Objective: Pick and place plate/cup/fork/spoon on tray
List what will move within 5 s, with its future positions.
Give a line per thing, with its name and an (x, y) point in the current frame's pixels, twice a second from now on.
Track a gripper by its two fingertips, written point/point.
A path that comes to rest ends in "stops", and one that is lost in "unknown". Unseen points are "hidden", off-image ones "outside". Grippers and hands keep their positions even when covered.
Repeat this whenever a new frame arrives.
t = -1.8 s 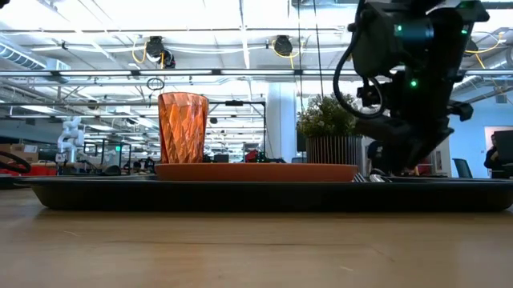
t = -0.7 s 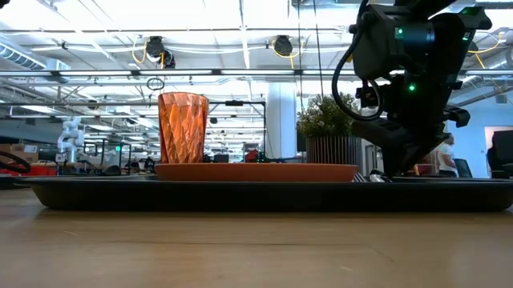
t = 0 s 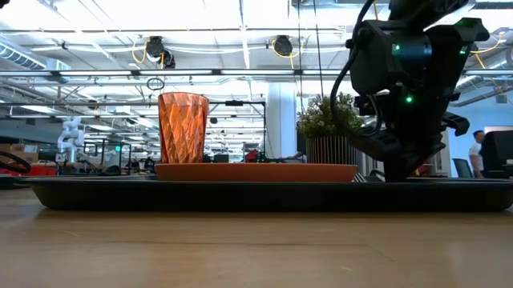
robot's right gripper: (390, 180)/(397, 177) (389, 181)/(394, 179) (376, 165)/(386, 164) (383, 171)/(394, 170) (378, 177)/(389, 178) (382, 177)/(393, 176) (381, 175)/(392, 174) (381, 175)/(392, 174) (379, 173)/(390, 172) (379, 173)/(391, 173) (374, 170)/(385, 171)

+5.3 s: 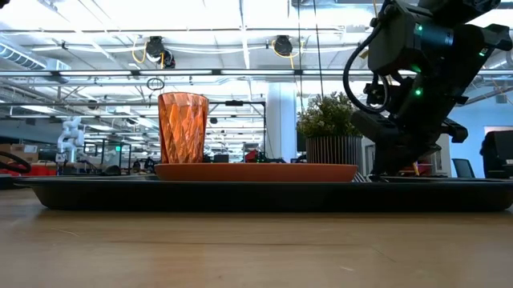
spoon with orange handle: (415, 186) (415, 186) (413, 186) (411, 186) (410, 186) (411, 186) (413, 186) (416, 186) (428, 182) (431, 165) (426, 164)
robot's right gripper: (377, 171)/(388, 171) (391, 176)/(402, 174) (385, 181)/(395, 180) (367, 157)/(375, 158) (387, 164)/(395, 166) (391, 174)/(396, 176) (389, 177)/(396, 178) (398, 193)/(402, 194) (399, 186)/(399, 187) (397, 157)/(397, 157) (400, 164)/(400, 164)

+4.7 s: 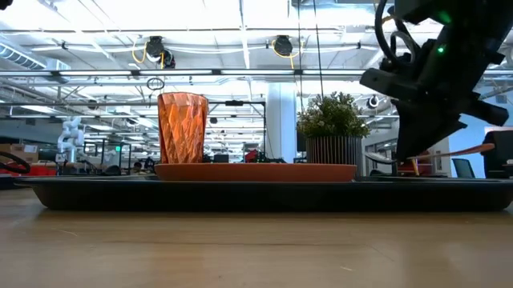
spoon with orange handle: (429, 154) (425, 170) (428, 181) (426, 183) (425, 185) stops
robot's right gripper: (400, 155)/(400, 155) (400, 169)/(400, 169) (405, 180)/(405, 180) (404, 186)/(409, 187) (396, 185)/(406, 187) (395, 185)/(405, 187) (423, 185)/(434, 187) (436, 190)/(447, 192) (430, 189)/(441, 191) (422, 182)/(433, 184) (388, 159)/(397, 163)

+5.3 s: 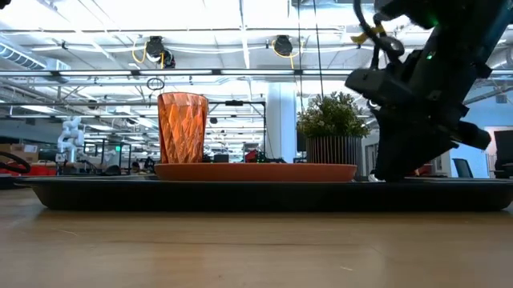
orange plate: (255, 174) (255, 174) (255, 174) (252, 174) (250, 174) (248, 174) (248, 174) (248, 174) (242, 174) (237, 174) (237, 174)
fork with red handle: (394, 188) (394, 188) (394, 188) (393, 188) (391, 188) (390, 188) (390, 188) (390, 188) (396, 176) (396, 168) (388, 187)
robot's right gripper: (379, 174)/(388, 177) (374, 174)/(382, 177) (370, 172)/(377, 174) (354, 164)/(361, 167) (364, 170)/(371, 172) (366, 169)/(373, 171) (374, 186)/(381, 187) (375, 192)/(381, 193) (365, 177)/(367, 178) (368, 166)/(370, 167) (371, 178)/(371, 178)

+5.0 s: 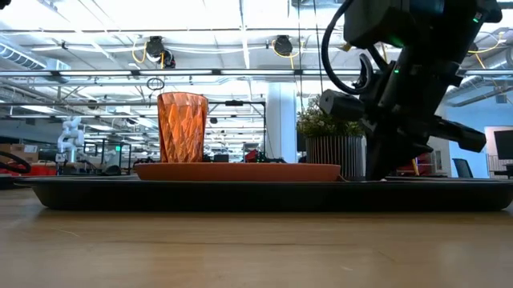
robot's right gripper: (371, 178)/(371, 178) (385, 174)/(386, 174) (389, 169)/(389, 169) (363, 135)/(363, 135) (386, 121)/(386, 121) (396, 129)/(396, 129) (393, 146)/(393, 146) (402, 154)/(405, 153) (399, 183)/(410, 178) (399, 179)/(401, 178) (392, 194)/(400, 192)

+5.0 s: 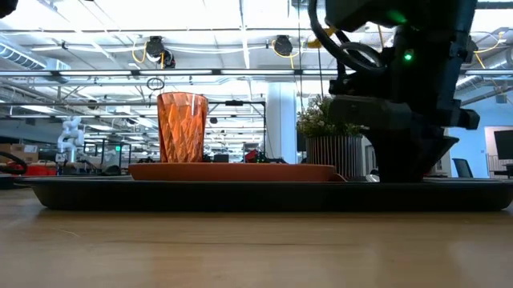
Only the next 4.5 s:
fork with red handle: (388, 187) (410, 178) (391, 156) (402, 186) (437, 177) (451, 173) (432, 161) (433, 154) (414, 188) (414, 188)
robot's right gripper: (392, 194)/(400, 192) (394, 182)/(397, 182) (373, 155)/(377, 156) (387, 189)/(390, 190) (424, 153)/(427, 153) (438, 182)/(440, 182) (411, 170)/(414, 169) (413, 157)/(416, 157) (394, 176)/(408, 175) (369, 168)/(395, 166)

